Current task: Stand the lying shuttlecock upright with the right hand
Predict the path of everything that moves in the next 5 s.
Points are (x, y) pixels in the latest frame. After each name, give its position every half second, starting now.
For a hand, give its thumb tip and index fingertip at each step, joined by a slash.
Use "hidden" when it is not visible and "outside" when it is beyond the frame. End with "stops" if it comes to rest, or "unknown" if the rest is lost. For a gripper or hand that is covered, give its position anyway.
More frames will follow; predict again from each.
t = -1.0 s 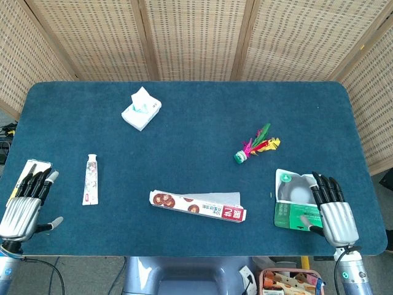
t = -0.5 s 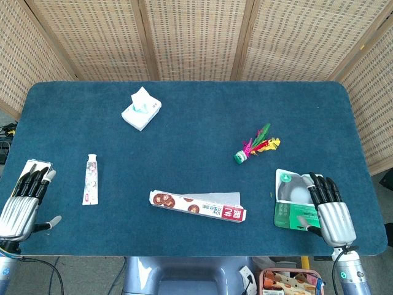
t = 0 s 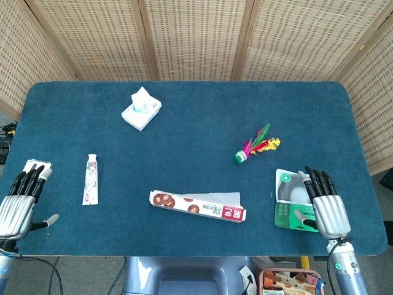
left robot hand: (58, 216)/(51, 170) (57, 213)/(50, 167) (57, 210)/(49, 165) stops
right robot hand: (295, 211)/(299, 171) (277, 170)/(276, 133) (271, 152)/(271, 122) (267, 152)/(269, 127) (265, 155)/(267, 131) (263, 153)/(266, 132) (265, 148)/(267, 128) (266, 146)/(267, 128) (266, 146)/(266, 132) (269, 147)/(268, 135) (266, 150)/(266, 137)

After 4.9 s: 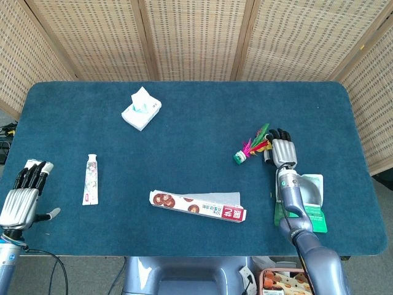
colorful feather shuttlecock: (255, 144) (255, 145) (255, 147) (257, 144) (268, 137) (278, 140) (283, 144) (282, 148) (283, 151) stops
left robot hand: (60, 209)/(53, 165) (60, 209)/(53, 165) (60, 209)/(53, 165) (61, 210)/(54, 165) (61, 211)/(54, 166) (62, 212)/(55, 167) (63, 213)/(55, 168) (63, 213)/(55, 168) (61, 213)/(52, 167) (56, 215)/(47, 168) (50, 219)/(42, 173)
right robot hand: (266, 149)/(266, 136) (264, 151)/(265, 137) (265, 148)/(266, 138) (268, 143)/(269, 136) (275, 138)/(276, 129) (284, 142)/(284, 132) (290, 146)/(288, 136) (288, 152)/(286, 141) (290, 157)/(289, 137) (302, 168)/(303, 144) (315, 213)/(321, 176)

